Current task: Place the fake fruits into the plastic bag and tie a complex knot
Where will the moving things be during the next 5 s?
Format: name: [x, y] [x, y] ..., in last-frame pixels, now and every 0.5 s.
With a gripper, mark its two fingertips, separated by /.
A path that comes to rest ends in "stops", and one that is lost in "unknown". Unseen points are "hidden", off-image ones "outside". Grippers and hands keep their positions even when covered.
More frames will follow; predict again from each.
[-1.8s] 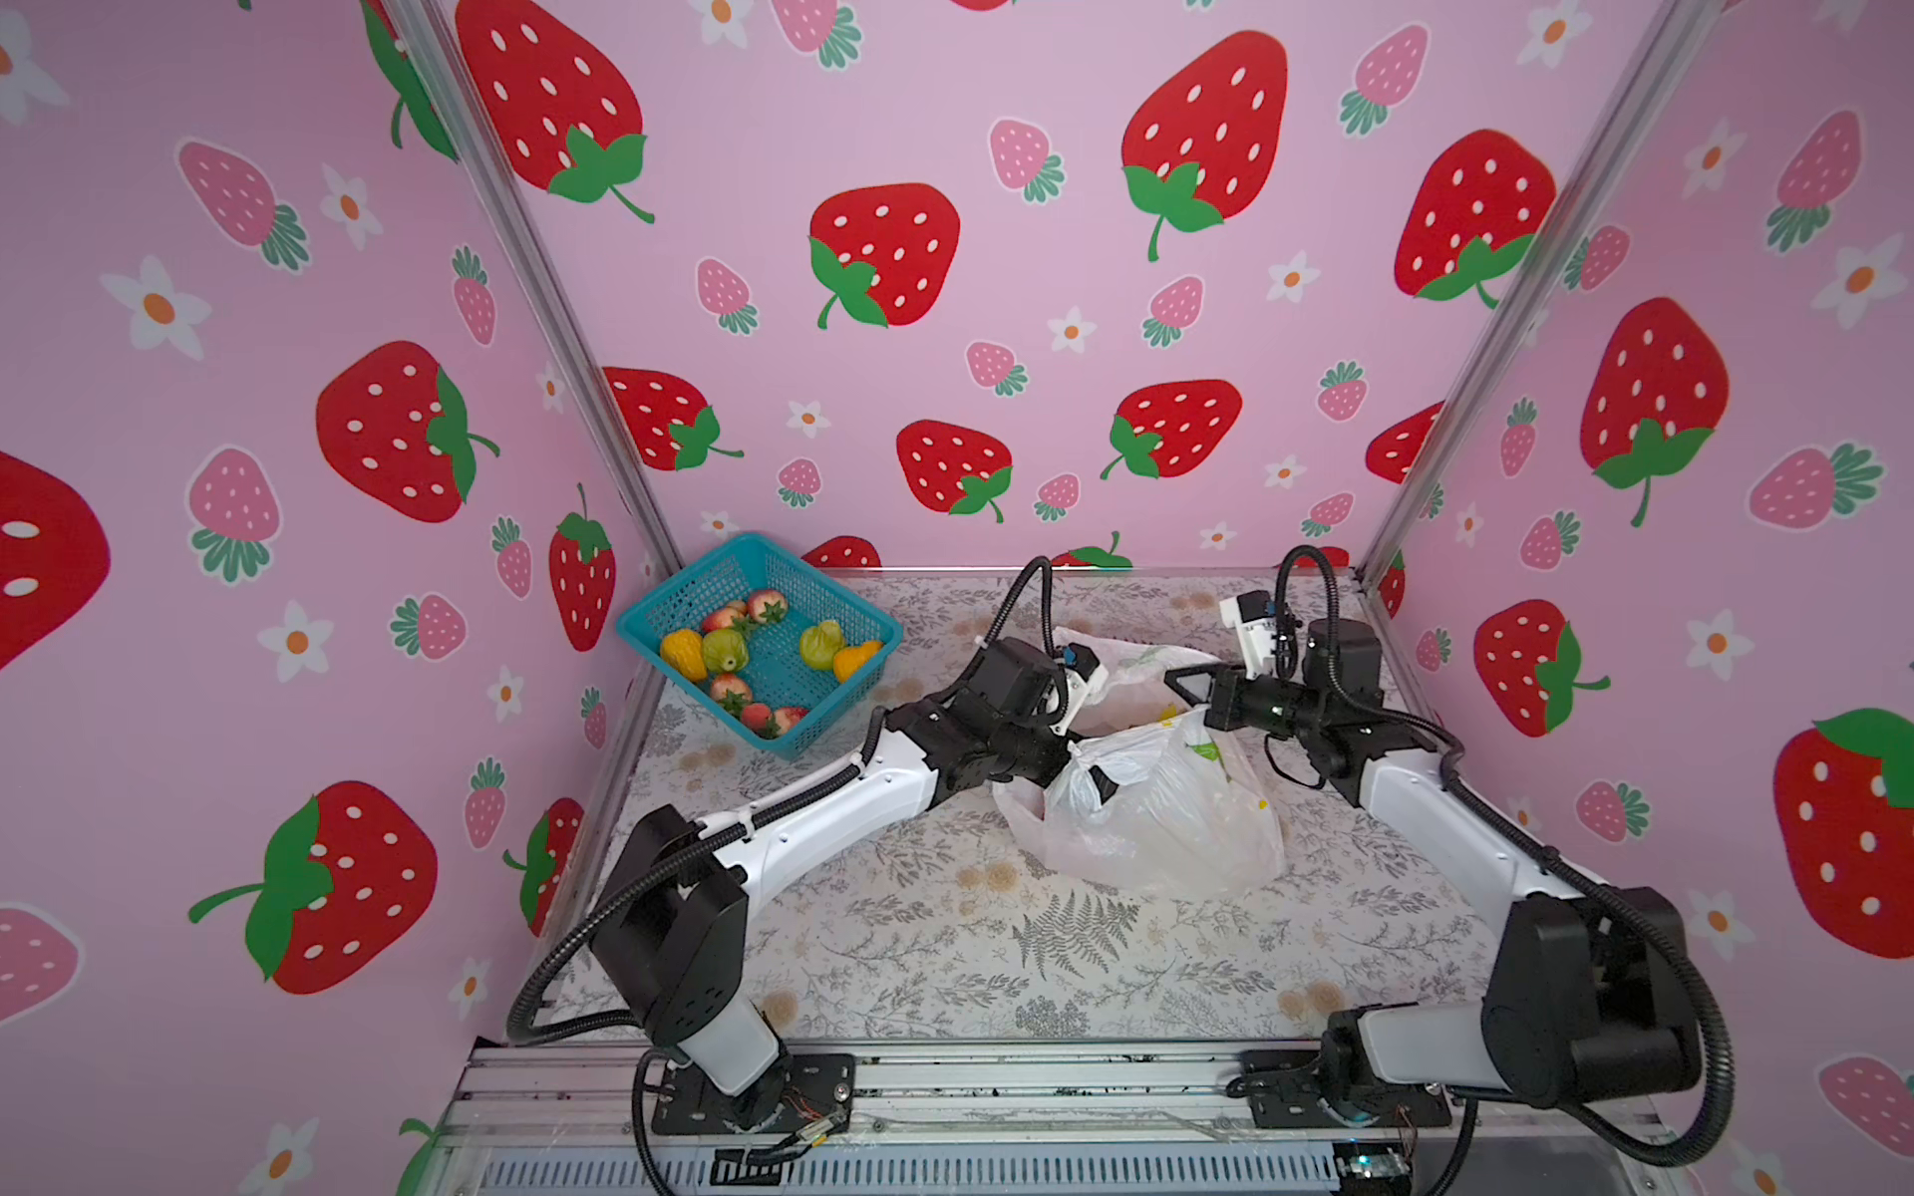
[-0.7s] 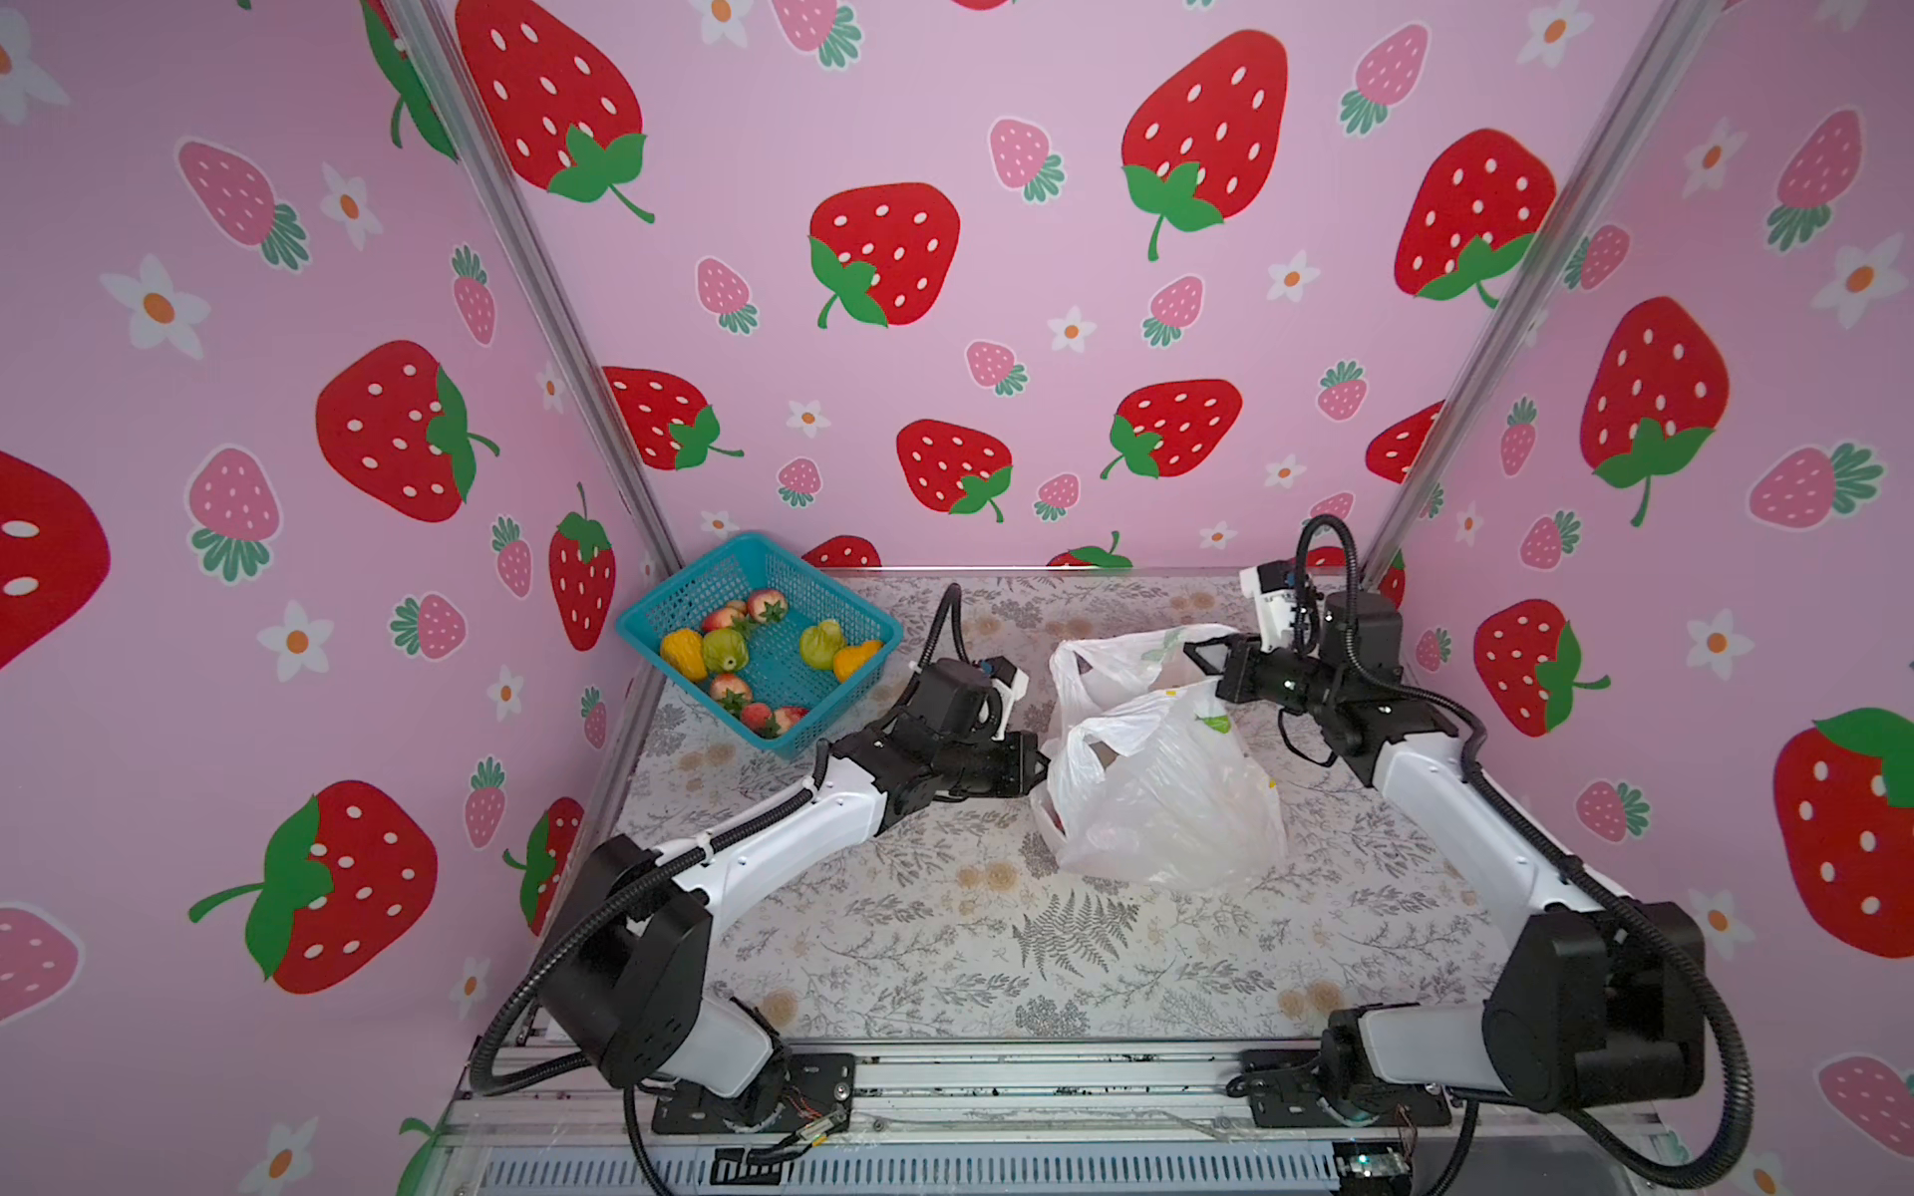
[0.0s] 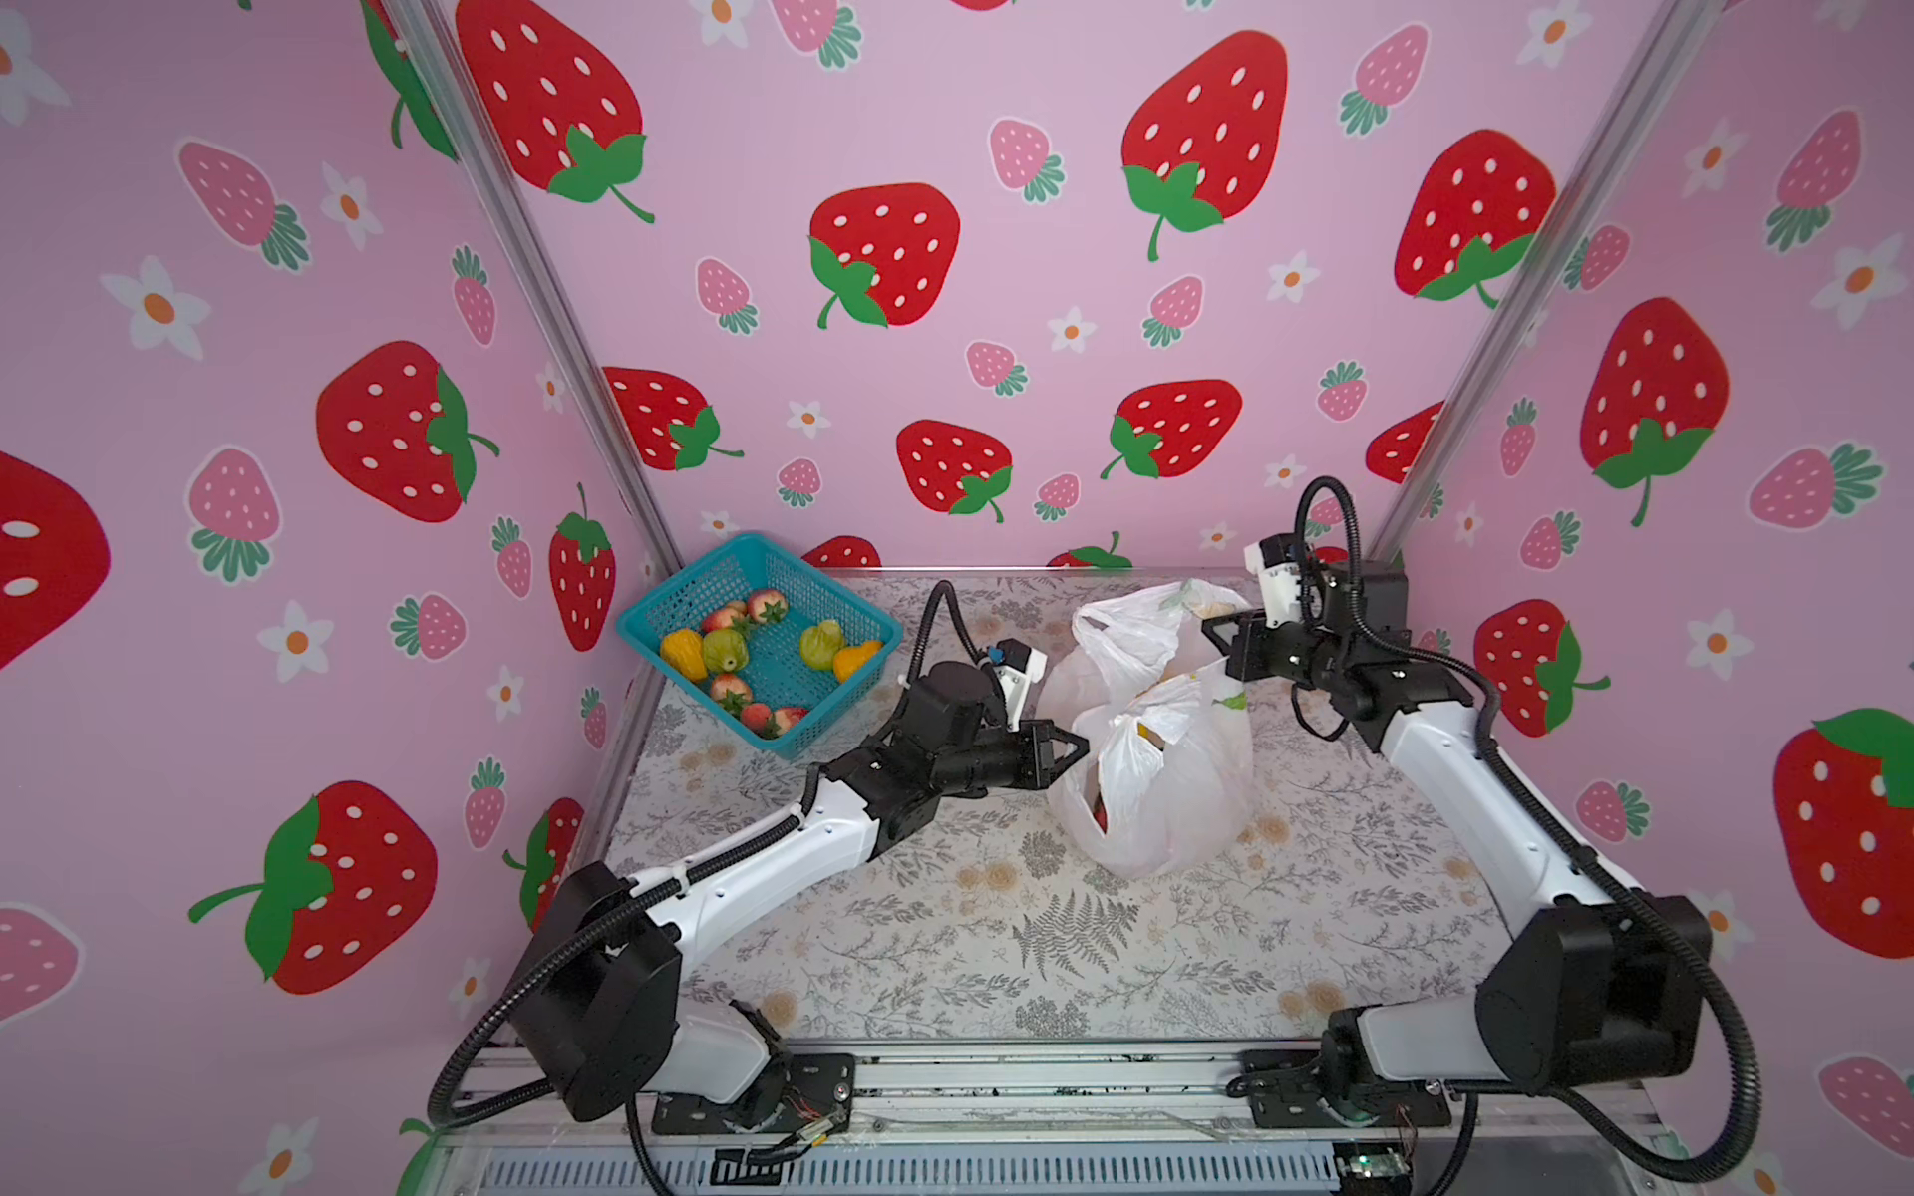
yellow-green fake pear: [819, 643] [819, 643] hidden [822, 649] [822, 651] [822, 626] [1001, 702] [1075, 761] hidden [1077, 807] [1077, 804]
robot's left gripper: [1085, 746]/[1088, 746] [943, 705]/[979, 697] [803, 658]/[853, 644] [806, 629]/[851, 627] [816, 628]/[835, 628] [796, 596]/[813, 594] [971, 657]/[989, 659] [1085, 733]/[1101, 737] [1087, 748]/[1111, 754] [1078, 736]/[1112, 745] [1023, 676]/[1058, 683]
robot's right gripper: [1204, 622]/[1208, 622] [1179, 647]/[1182, 647] [1167, 659]/[1169, 659] stops

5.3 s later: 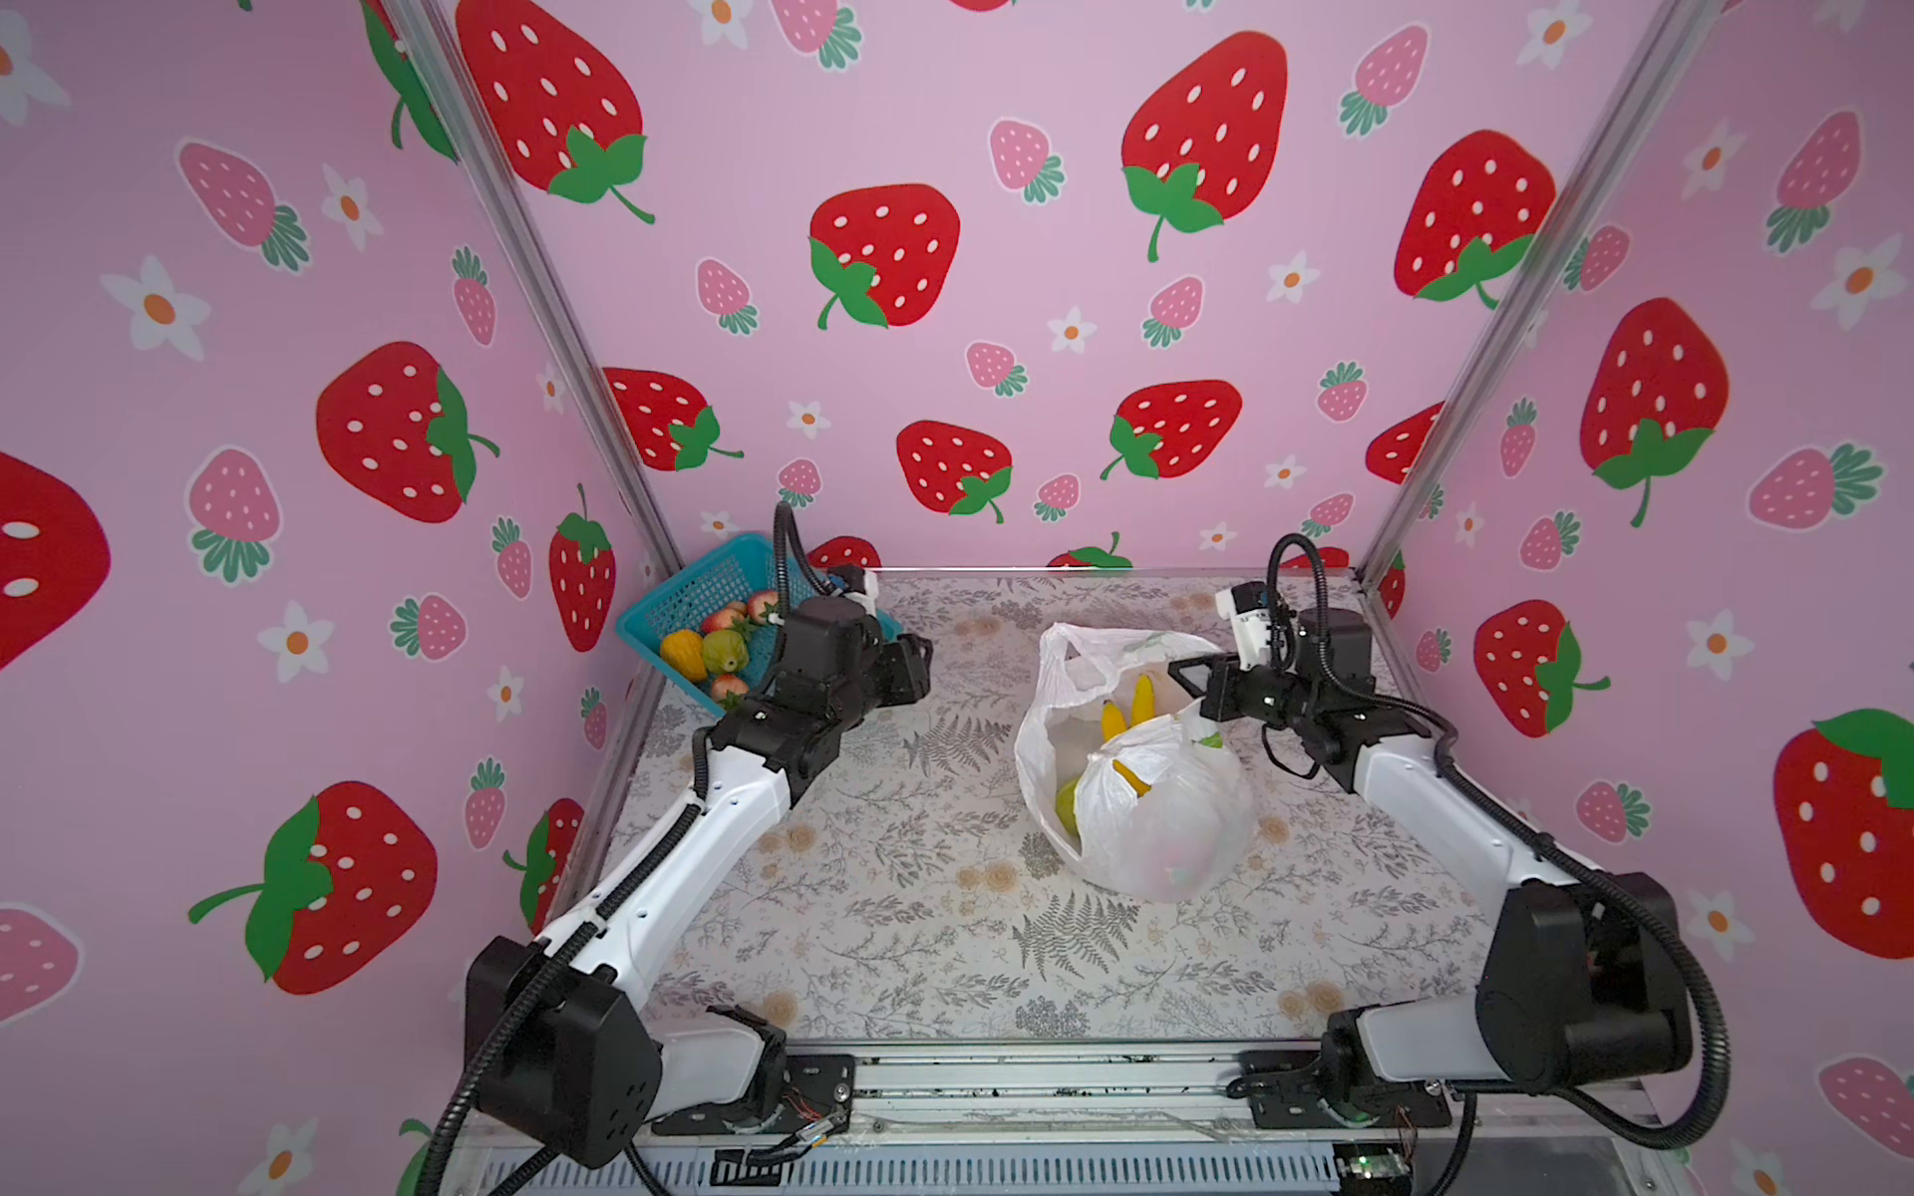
green fake fruit: [724, 652] hidden hidden hidden hidden hidden [868, 594] [992, 663] [1115, 733] hidden [1119, 789]
robot's left gripper: [891, 653]/[933, 647] [758, 678]/[799, 656] [712, 655]/[752, 642] [712, 672]/[740, 664] [723, 670]/[738, 666] [721, 630]/[732, 626] [895, 636]/[906, 635] [1053, 762]/[1062, 766] [1110, 776]/[1122, 782] [1109, 763]/[1134, 773] [1070, 722]/[1101, 735]

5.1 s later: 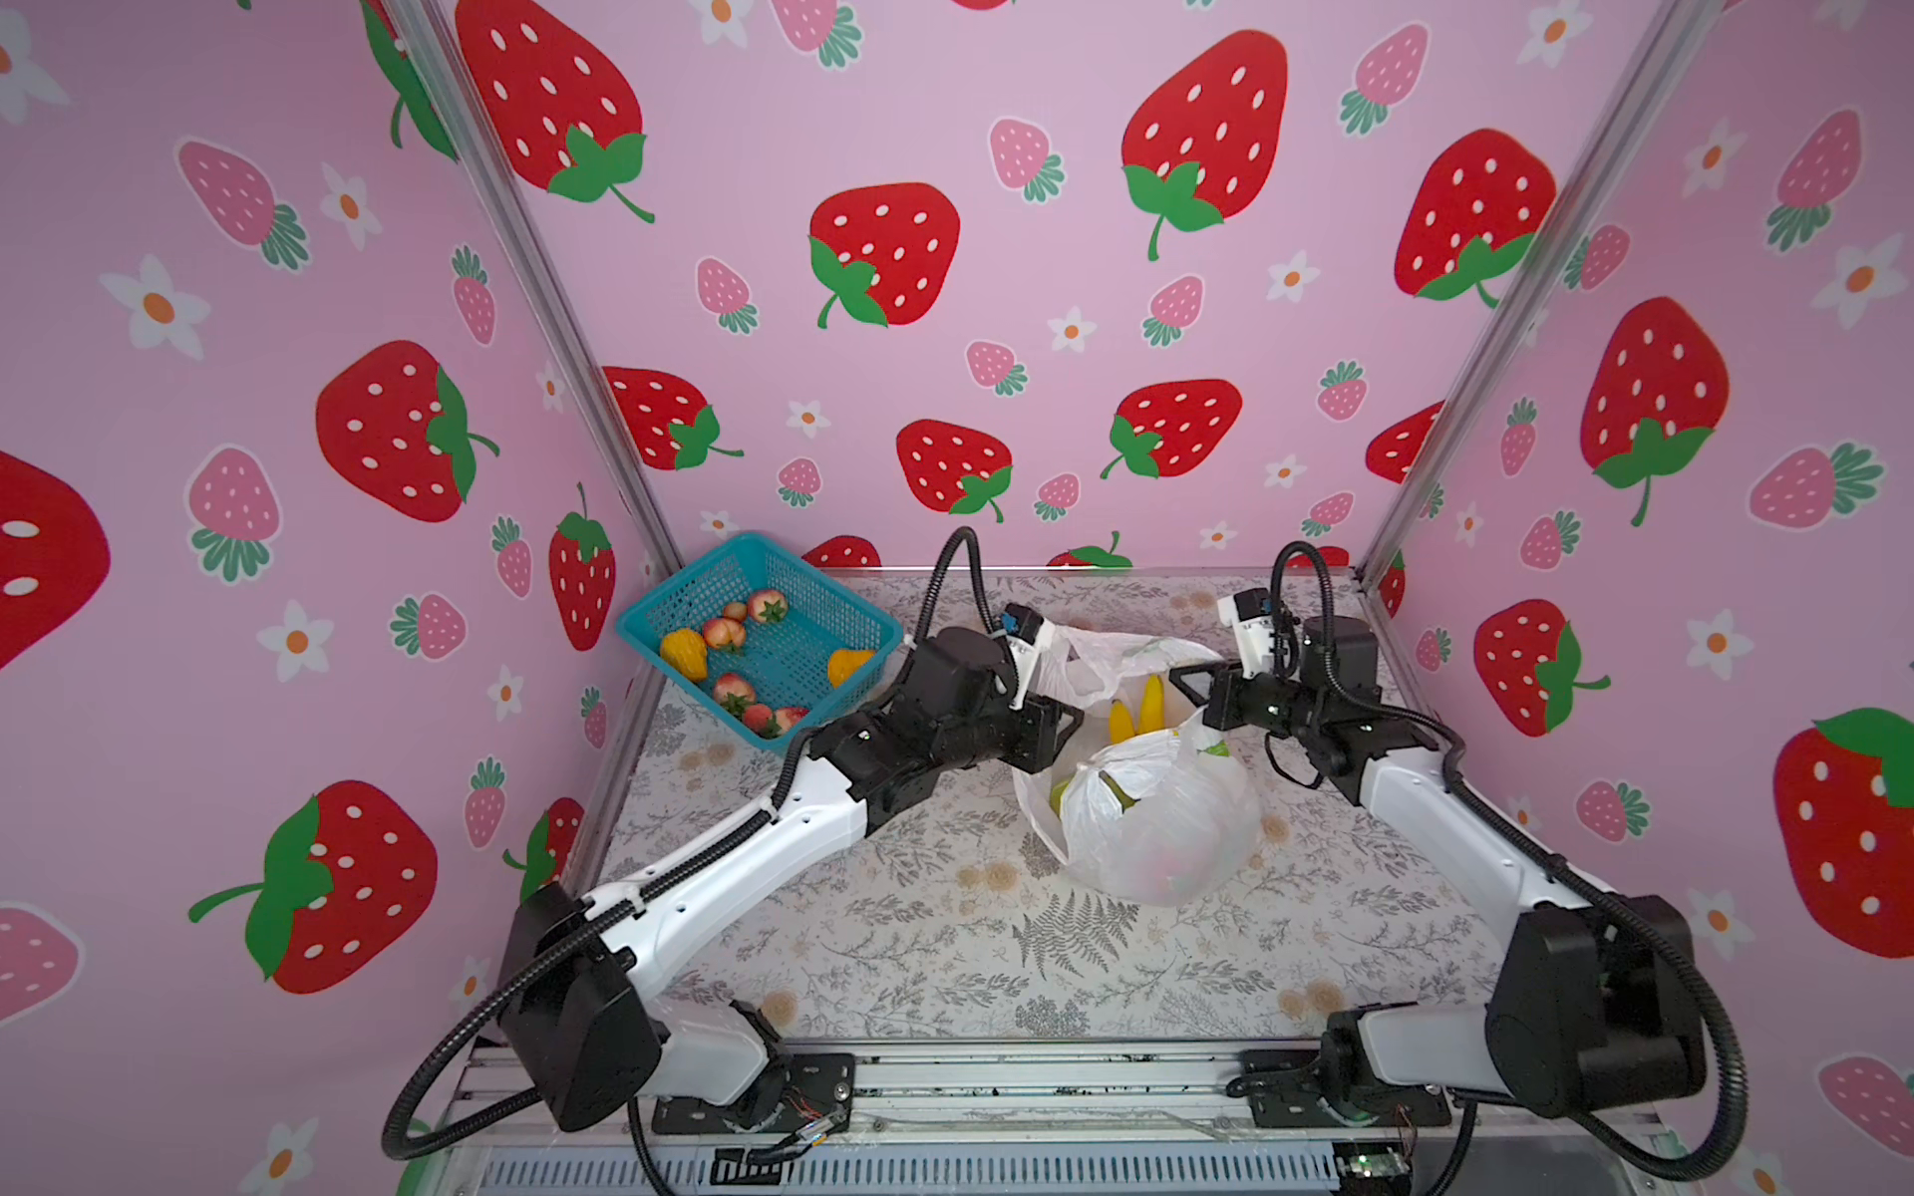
pink-red fake strawberry: [733, 694] hidden [733, 694] [733, 694] [736, 694] [740, 695] [744, 696] [746, 666] [794, 643] [864, 643] hidden
robot's left gripper: [1051, 707]/[1083, 719] [817, 651]/[856, 636] [717, 658]/[758, 643] [710, 666]/[753, 659] [716, 685]/[758, 679] [721, 691]/[762, 686] [728, 694]/[766, 689] [735, 691]/[770, 685] [739, 610]/[775, 596] [940, 664]/[975, 657] [1092, 754]/[1127, 762]

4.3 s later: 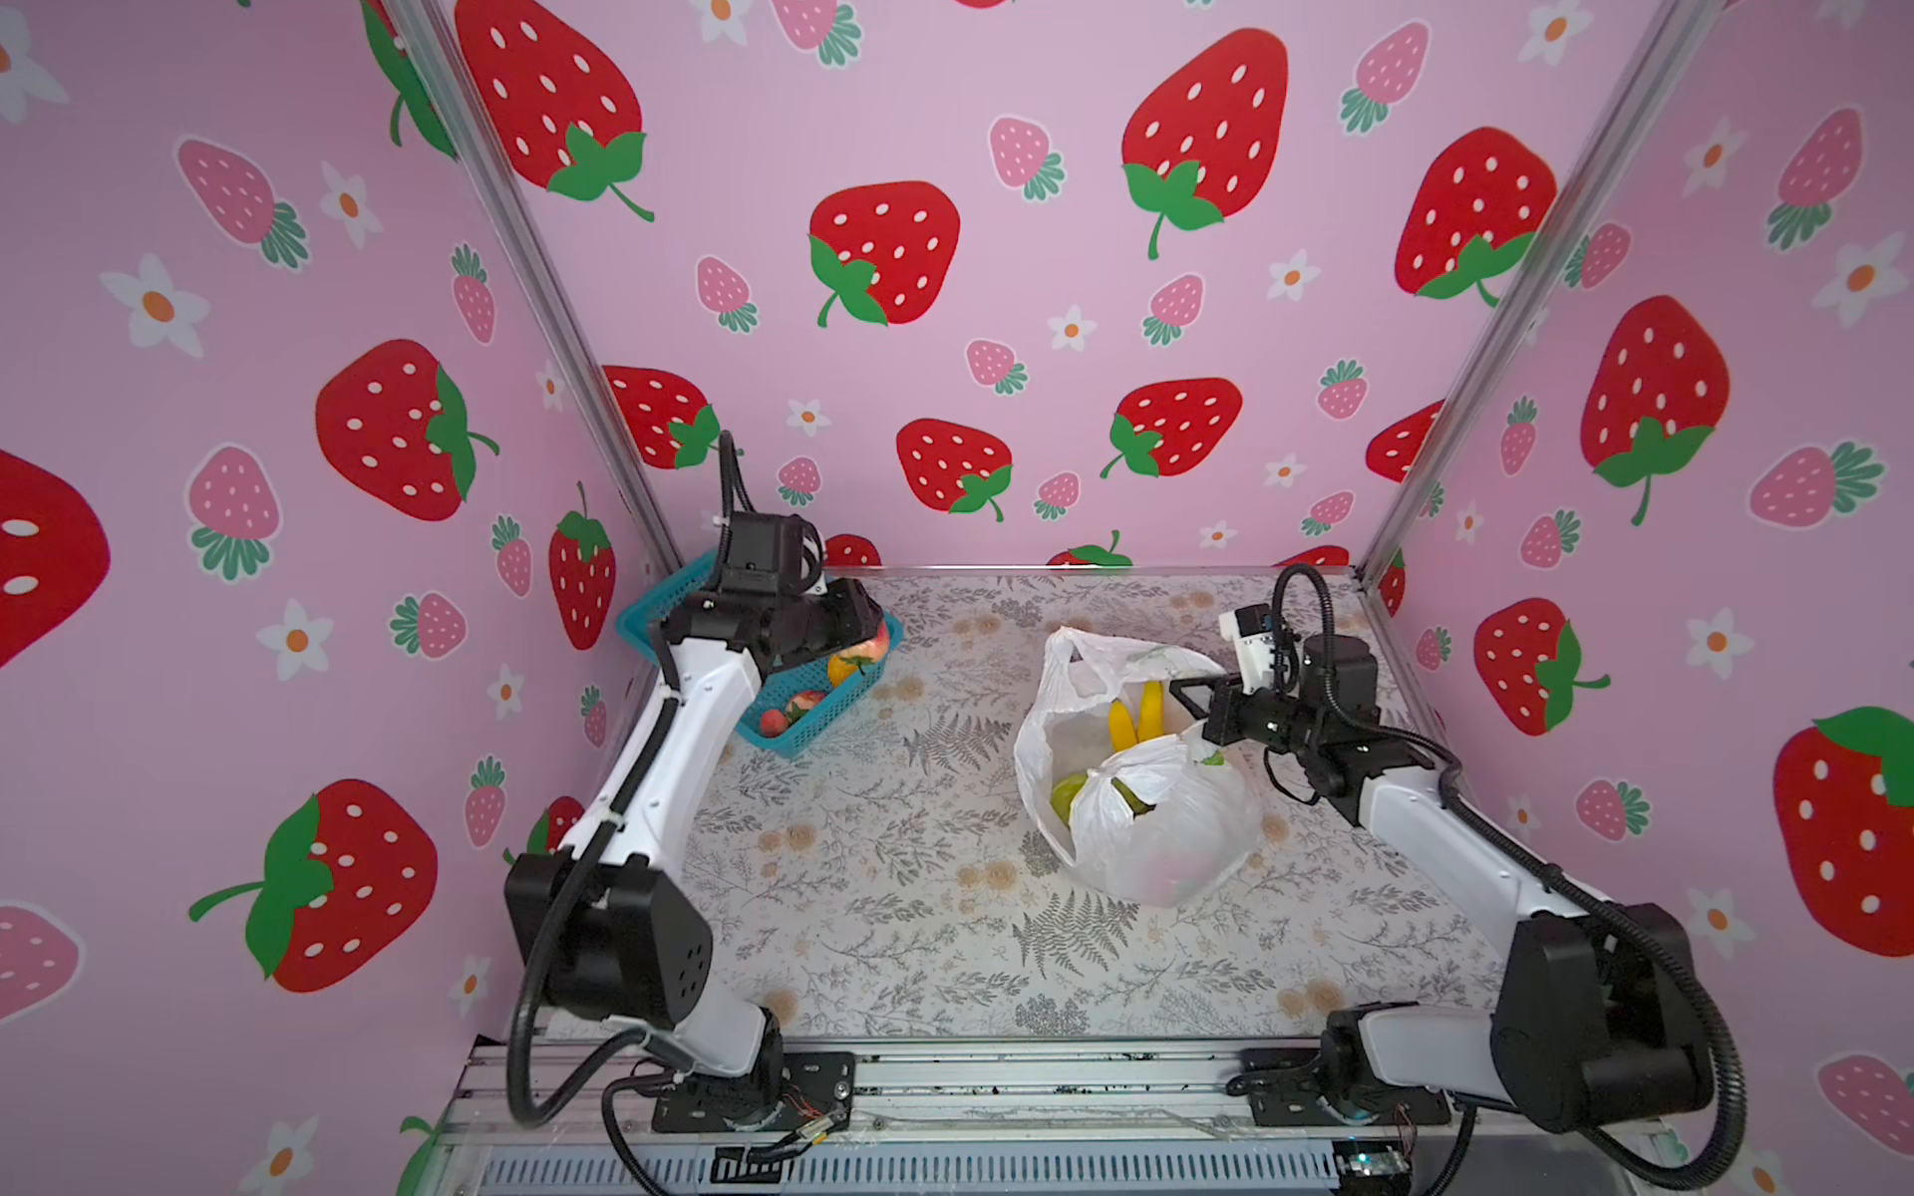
robot's left gripper: [844, 630]/[879, 616] [1056, 728]/[1091, 731] [1104, 770]/[1139, 779] [1098, 741]/[1145, 757] [996, 676]/[1038, 682] [752, 678]/[794, 654] [768, 678]/[811, 667] [783, 702]/[828, 695] [760, 692]/[806, 686] [782, 703]/[826, 699] [789, 716]/[830, 713]

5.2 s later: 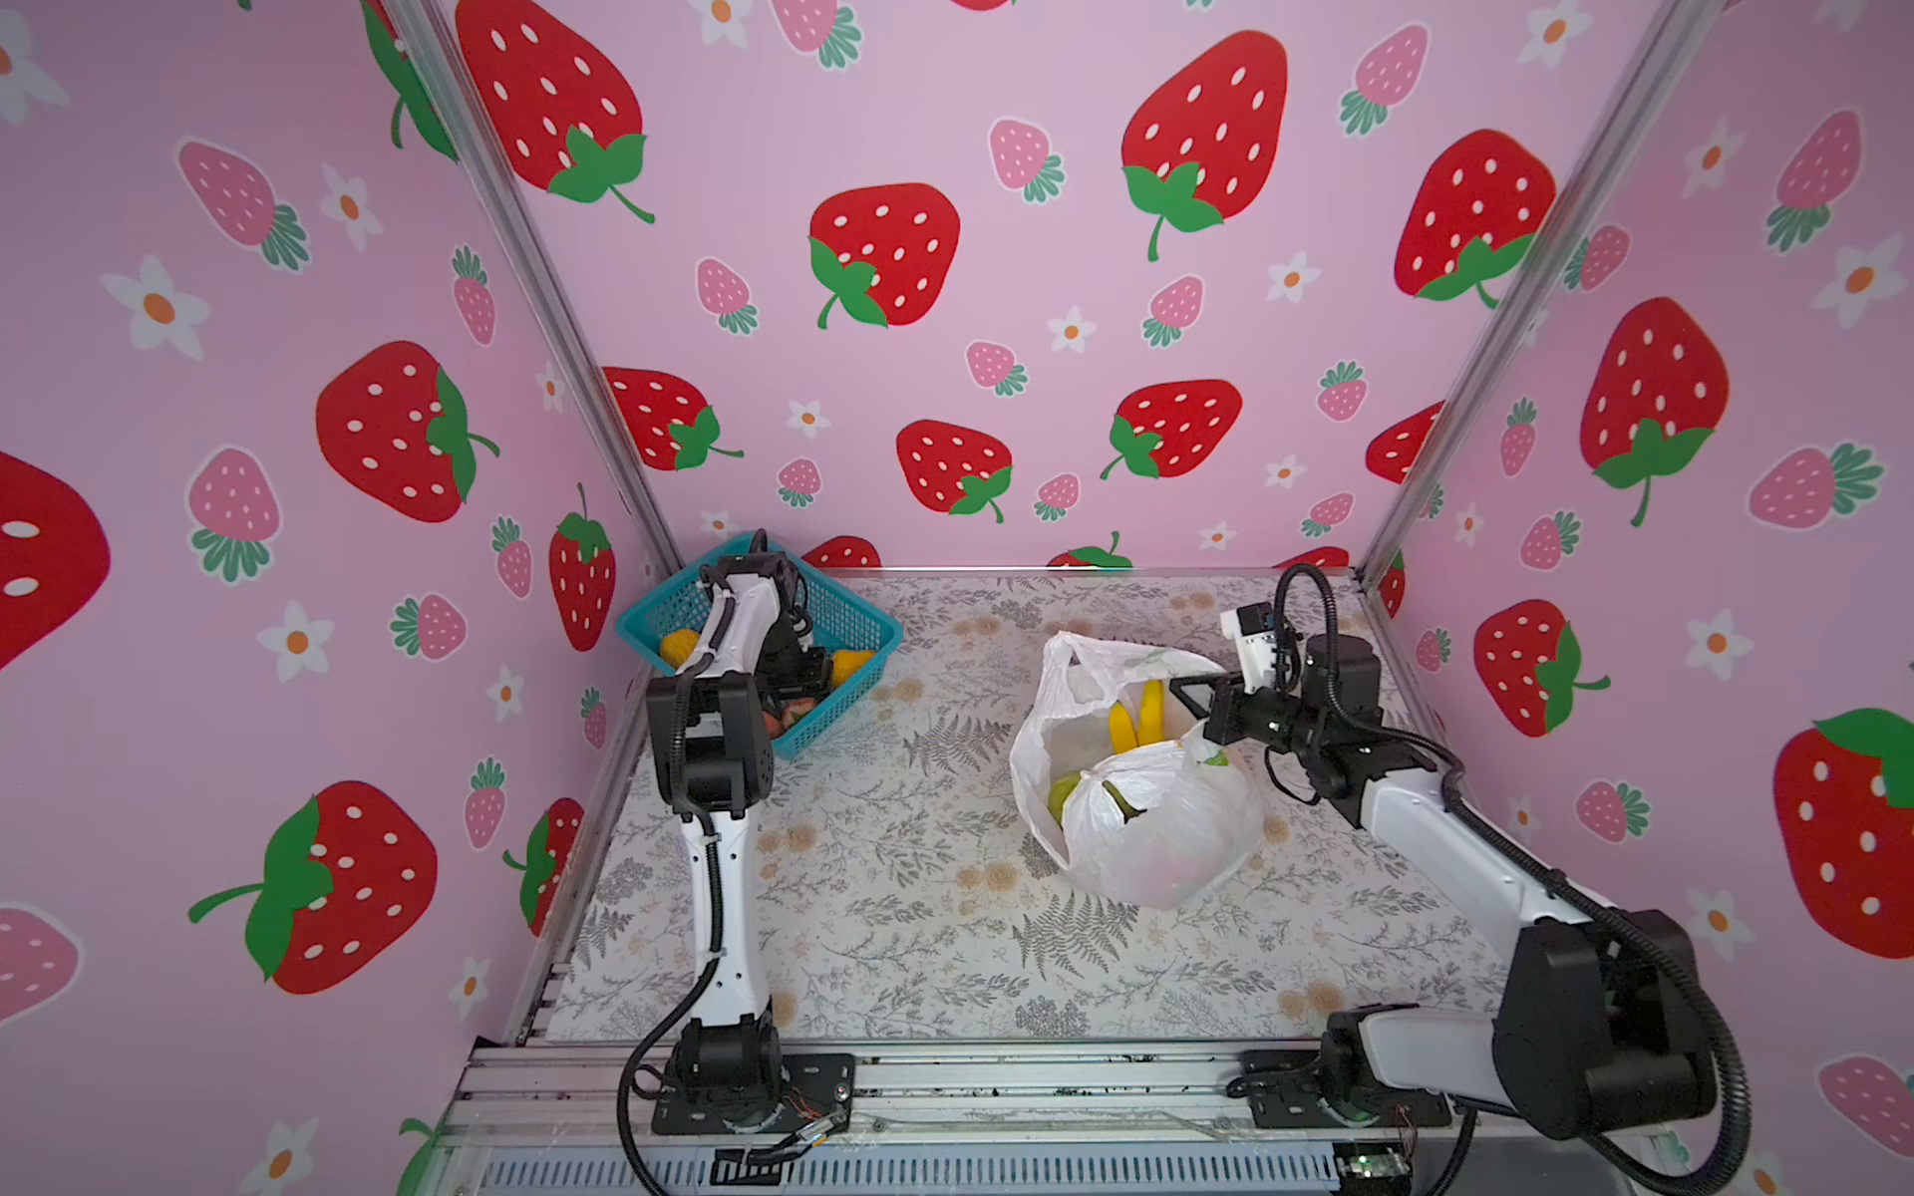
white plastic bag: [1133, 771] [1133, 771] [1133, 771] [1133, 774] [1140, 777] [1139, 777] [1142, 772] [1142, 771] [1106, 724] [1068, 732] [1052, 745]
pink-red fake strawberry: [795, 709] [795, 704] [831, 631] hidden hidden [1113, 795] [1107, 793] [1102, 790] [1084, 770] stops
yellow fake bananas: [1139, 727] [1139, 727] [1139, 727] [1139, 727] [1150, 727] [1151, 727] [1151, 727] [1151, 719] hidden [1086, 789] [1081, 790]
robot's left gripper: [789, 718]/[831, 714] [794, 721]/[831, 717] [816, 625]/[860, 623] [1032, 742]/[1069, 761] [1112, 768]/[1153, 788] [1107, 739]/[1156, 766] [1007, 732]/[1061, 750] [1022, 784]/[1038, 785] [1070, 756]/[1071, 756] [1096, 795]/[1097, 796] [1074, 806]/[1075, 806]
robot's right gripper: [1170, 681]/[1172, 681] [1170, 682]/[1172, 681] [1171, 681]/[1174, 680] [1172, 680]/[1174, 680] [1172, 682]/[1175, 682] [1173, 683]/[1175, 682] [1174, 682]/[1177, 681] [1173, 673]/[1176, 673] [1160, 609]/[1164, 608] [1057, 607]/[1060, 605] [1039, 600]/[1055, 595]

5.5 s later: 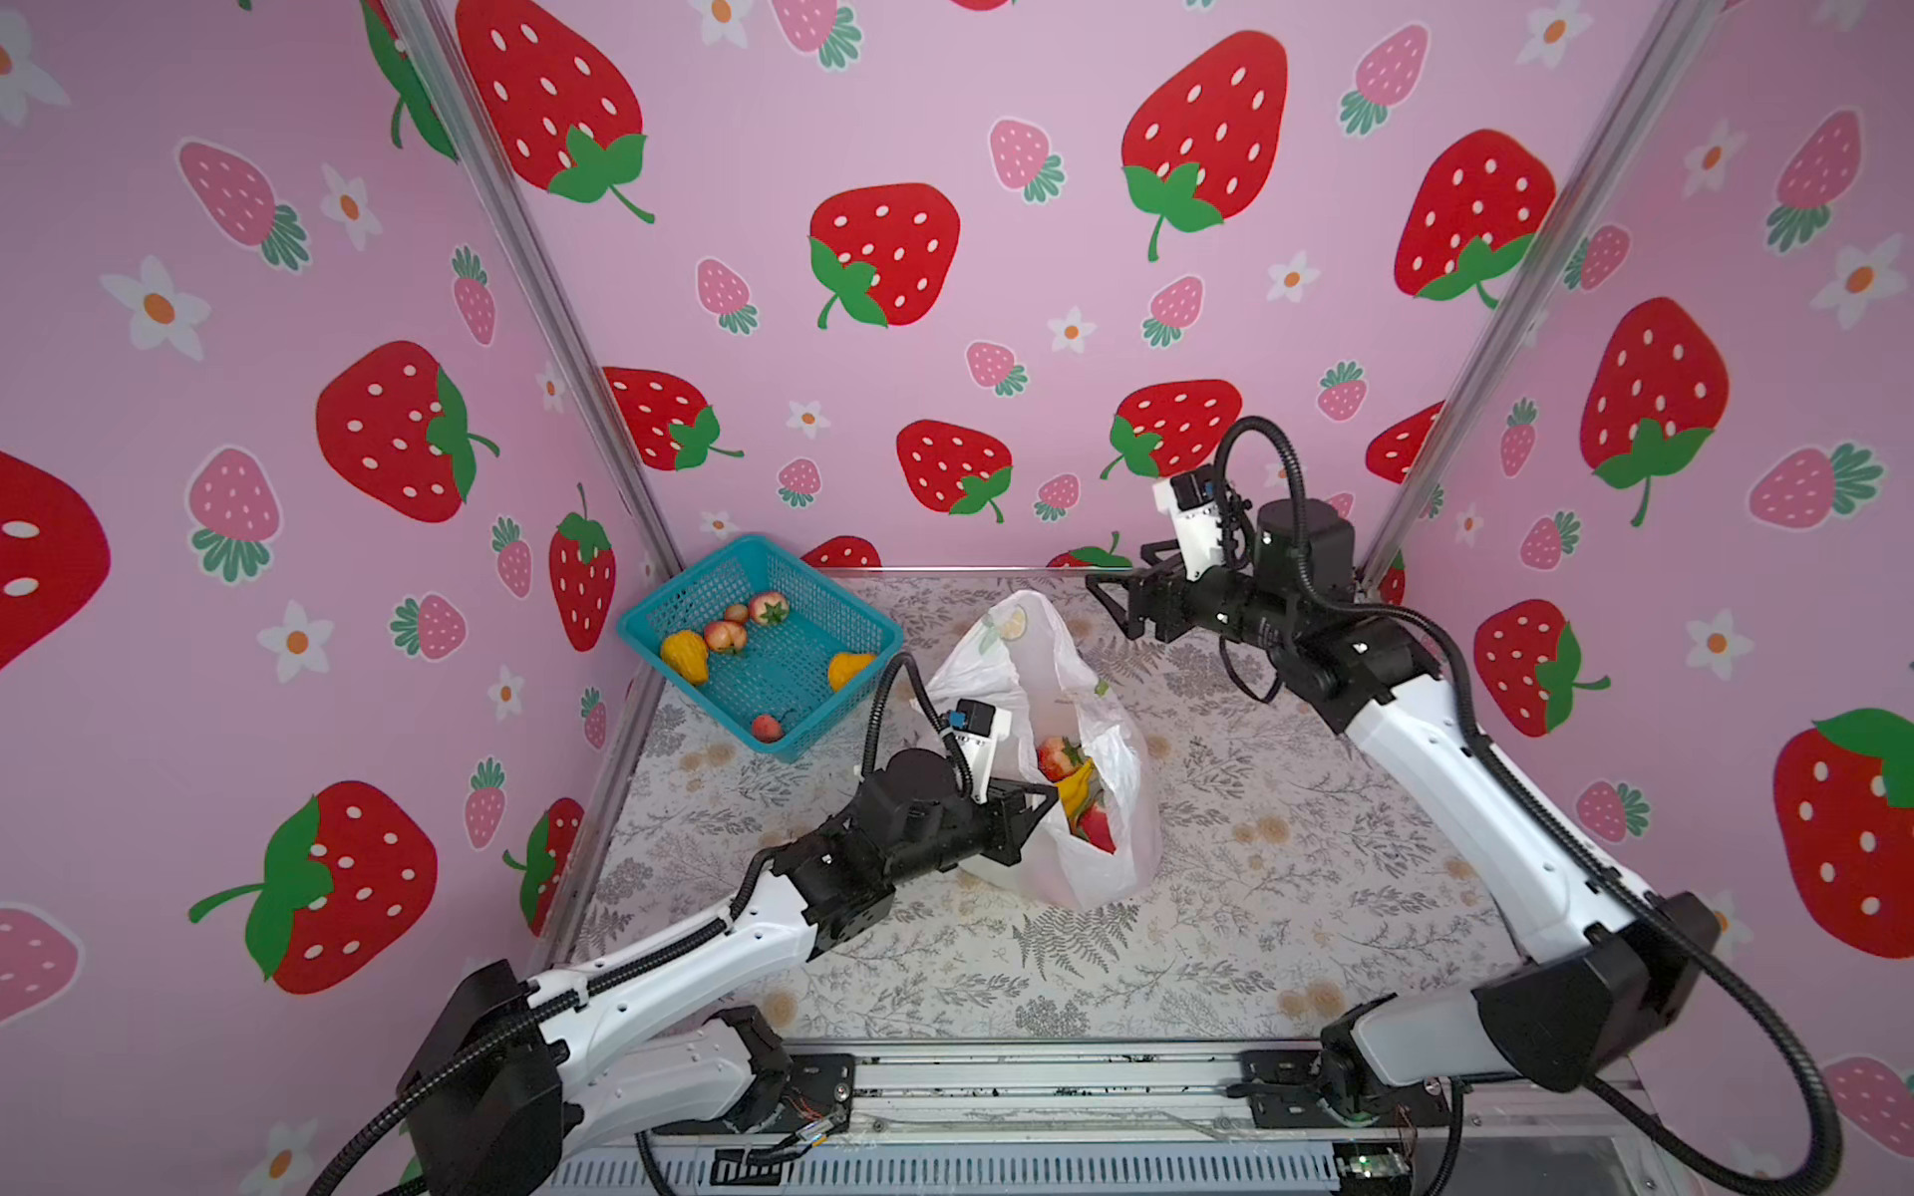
robot's left gripper: [1055, 793]/[1055, 793] [1048, 798]/[1048, 798] [1047, 798]/[1048, 798] [1047, 798]/[1048, 798] [1044, 795]/[1045, 795] [1041, 798]/[1042, 798] [1004, 785]/[1032, 790] [859, 710]/[909, 698] [900, 703]/[934, 676] [934, 690]/[943, 683] [903, 581]/[903, 580]
robot's right gripper: [1084, 580]/[1135, 556] [1125, 742]/[1156, 692] [1078, 797]/[1095, 757] [1066, 787]/[1076, 762] [1061, 816]/[1091, 749] [1046, 789]/[1068, 751] [1134, 694]/[1134, 694] [1155, 674]/[1155, 674] [1152, 677]/[1152, 677] [1151, 678]/[1151, 678] [1206, 618]/[1206, 618]

